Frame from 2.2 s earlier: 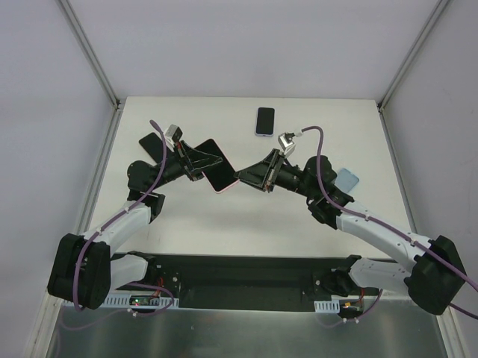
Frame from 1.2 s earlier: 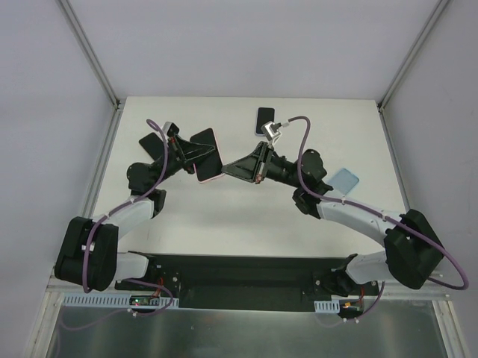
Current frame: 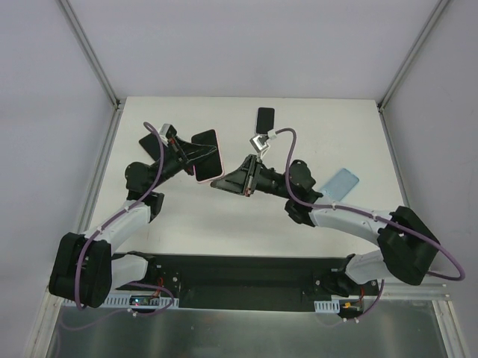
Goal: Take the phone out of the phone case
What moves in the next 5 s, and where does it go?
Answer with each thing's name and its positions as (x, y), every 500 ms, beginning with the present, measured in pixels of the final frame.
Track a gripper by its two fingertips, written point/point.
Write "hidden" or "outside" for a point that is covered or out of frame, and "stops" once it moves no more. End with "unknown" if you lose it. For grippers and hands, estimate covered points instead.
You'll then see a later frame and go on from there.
black-screened blue phone: (208, 156) (207, 156) (206, 156) (204, 156) (200, 158) (197, 159) (193, 158) (192, 158) (192, 158) (191, 157) (195, 157)
pink phone case: (208, 156) (207, 157) (206, 156) (204, 157) (200, 158) (197, 159) stops
robot's left gripper: (215, 147)/(214, 146) (215, 147)/(214, 147) (214, 147)/(213, 146) (214, 147)/(213, 146) (211, 146)/(210, 145) (205, 149)/(204, 148) (201, 146)/(200, 145) (200, 146)/(199, 146) (200, 146)/(199, 145) (200, 146)/(199, 145) (205, 147)/(204, 146)
robot's right gripper: (212, 183)/(212, 183) (220, 178)/(220, 178) (216, 176)/(218, 176) (216, 173)/(217, 173) (213, 176)/(213, 175) (209, 181)/(209, 180) (204, 180)/(204, 179) (203, 182)/(203, 181) (202, 181)/(202, 180) (200, 184)/(200, 183) (200, 189)/(196, 177)

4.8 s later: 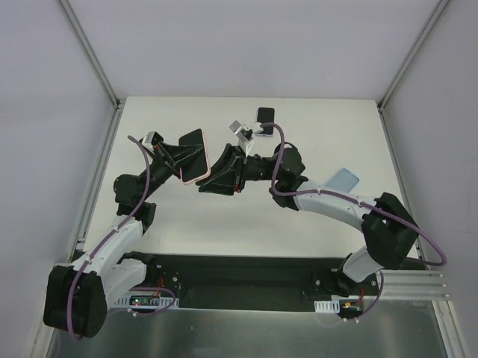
robot's right gripper: (198, 188)/(196, 183) (202, 182)/(200, 173) (208, 171)/(211, 169) (209, 179)/(213, 178) (208, 174)/(212, 174) (207, 174)/(207, 174) (203, 182)/(203, 181) (198, 185)/(198, 184) (197, 186)/(197, 175) (202, 177)/(203, 173) (202, 171)/(203, 172)

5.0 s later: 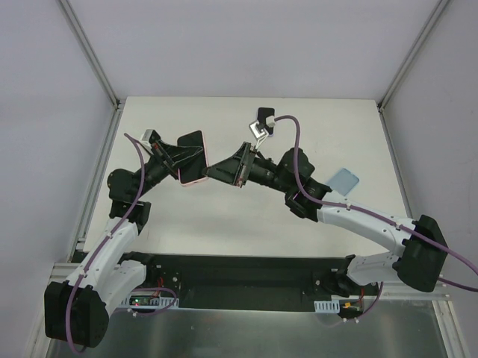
robot's right gripper: (202, 171)/(204, 171) (207, 172)/(209, 173) (210, 174)/(212, 176) (206, 174)/(208, 175) (204, 173)/(204, 174) (203, 177)/(204, 178) (205, 177)/(206, 178) (206, 175)/(207, 176) stops

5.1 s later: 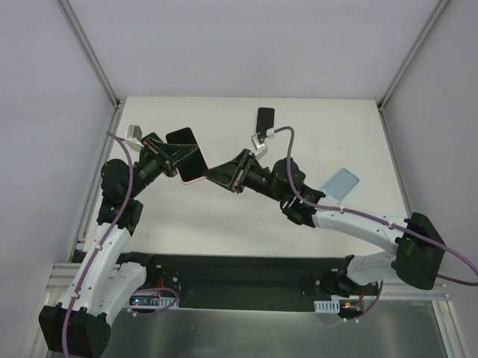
robot's right gripper: (203, 173)/(204, 174) (202, 172)/(202, 173) (201, 169)/(201, 169) (197, 172)/(197, 171) (191, 173)/(191, 172) (187, 176)/(187, 176) (202, 175)/(202, 172) (203, 169)/(206, 170) (205, 170)/(206, 171) (205, 168)/(206, 169) (200, 164)/(200, 164)

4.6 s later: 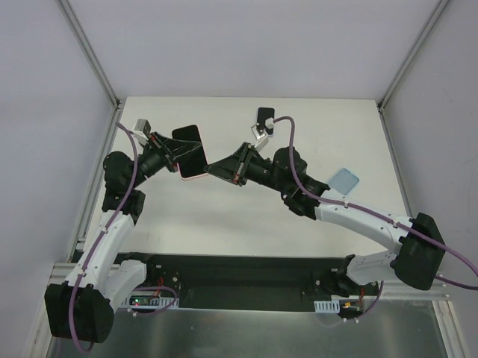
black-screened blue phone: (190, 151) (183, 144) (179, 139) (173, 136) (169, 134) (166, 134) (163, 132) (161, 131) (159, 130) (158, 129) (162, 129)
pink phone case: (190, 152) (183, 145) (179, 140) (173, 136) (169, 134) (166, 134) (164, 132) stops
robot's left gripper: (199, 143)/(199, 142) (194, 137)/(193, 136) (189, 130)/(188, 129) (183, 126)/(182, 125) (177, 124)/(176, 123) (175, 123)/(174, 123) (172, 121)/(171, 121) stops
robot's right gripper: (205, 168)/(205, 168) (198, 162)/(198, 162) (194, 155)/(194, 155) (190, 151)/(190, 151) (185, 151)/(185, 151) (182, 152)/(182, 152) stops

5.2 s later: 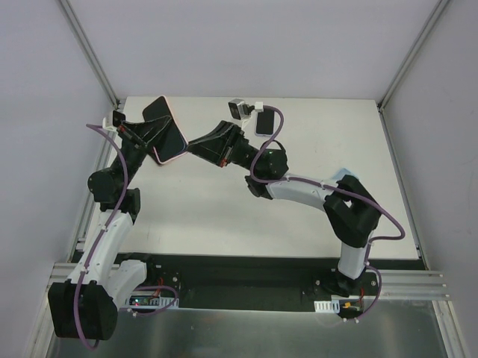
black-screened blue phone: (166, 130) (170, 131) (172, 129) (172, 128) (168, 124) (164, 120) (166, 120) (168, 123) (169, 124) (186, 152) (208, 165)
pink phone case: (166, 130) (170, 131) (172, 129) (172, 128) (168, 124) (164, 120) (166, 120) (169, 123) (170, 124) (187, 152) (208, 165)
robot's left gripper: (173, 119)/(172, 118) (178, 120)/(177, 120) (179, 119)/(178, 118) (181, 118)/(180, 117) (179, 115)/(178, 114) (177, 112)/(176, 111) (171, 108)/(171, 107) (179, 114)/(178, 114) (178, 115)/(177, 114) (202, 145)/(191, 130) (207, 175)/(208, 159)
robot's right gripper: (183, 149)/(183, 149) (189, 150)/(189, 150) (192, 146)/(192, 146) (194, 145)/(194, 145) (193, 142)/(193, 142) (191, 140)/(191, 140) (184, 134)/(185, 135) (179, 142)/(181, 143) (177, 144)/(177, 144) (197, 166)/(198, 166) (225, 179)/(227, 179)

